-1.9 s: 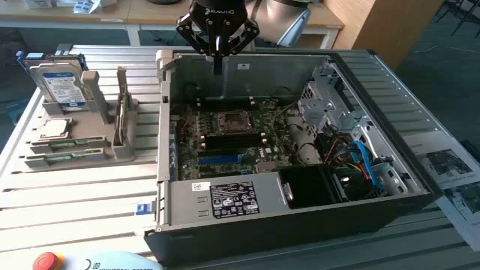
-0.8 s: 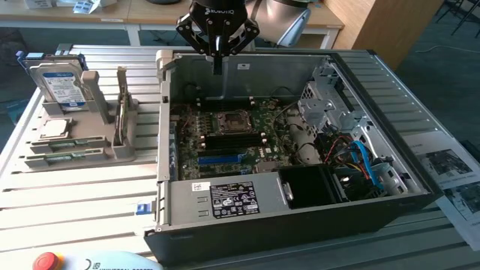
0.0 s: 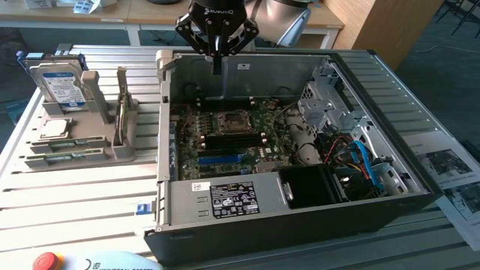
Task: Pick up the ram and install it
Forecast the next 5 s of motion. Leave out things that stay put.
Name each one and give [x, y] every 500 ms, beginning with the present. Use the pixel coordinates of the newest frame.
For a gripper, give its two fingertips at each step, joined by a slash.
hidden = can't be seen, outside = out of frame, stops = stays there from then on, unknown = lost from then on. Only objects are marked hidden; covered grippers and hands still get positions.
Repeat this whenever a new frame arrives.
gripper: [215, 72]/[215, 72] [212, 72]/[212, 72] [207, 73]/[207, 73] [202, 73]/[202, 73] [195, 73]/[195, 73] [188, 73]/[188, 73] [183, 73]/[183, 73] [177, 73]/[177, 73] [170, 73]/[169, 73] [162, 73]/[162, 73] [155, 74]/[155, 74]

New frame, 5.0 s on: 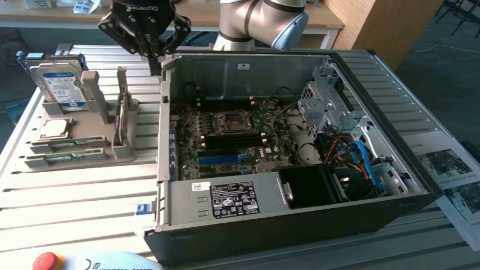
gripper: [155, 74]/[155, 74] [148, 74]/[148, 74] [141, 74]/[140, 74] [133, 74]/[133, 74] [125, 74]/[125, 74] [117, 74]/[117, 74] [109, 74]/[109, 74] [99, 75]/[99, 75] [90, 75]/[90, 75] [81, 75]/[81, 75] [70, 75]/[70, 75]

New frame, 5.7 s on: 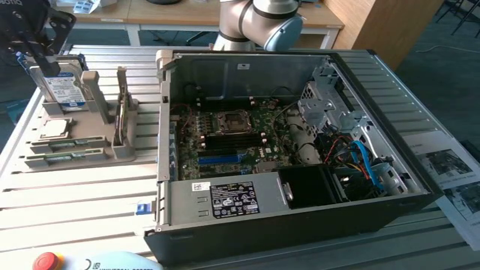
gripper: [55, 76]/[55, 76] [45, 76]/[44, 76] [40, 76]/[40, 76] [40, 76]/[40, 76] [40, 75]/[40, 75] [41, 74]/[41, 74] [42, 72]/[42, 72] [42, 71]/[42, 71] [37, 71]/[37, 71] stops

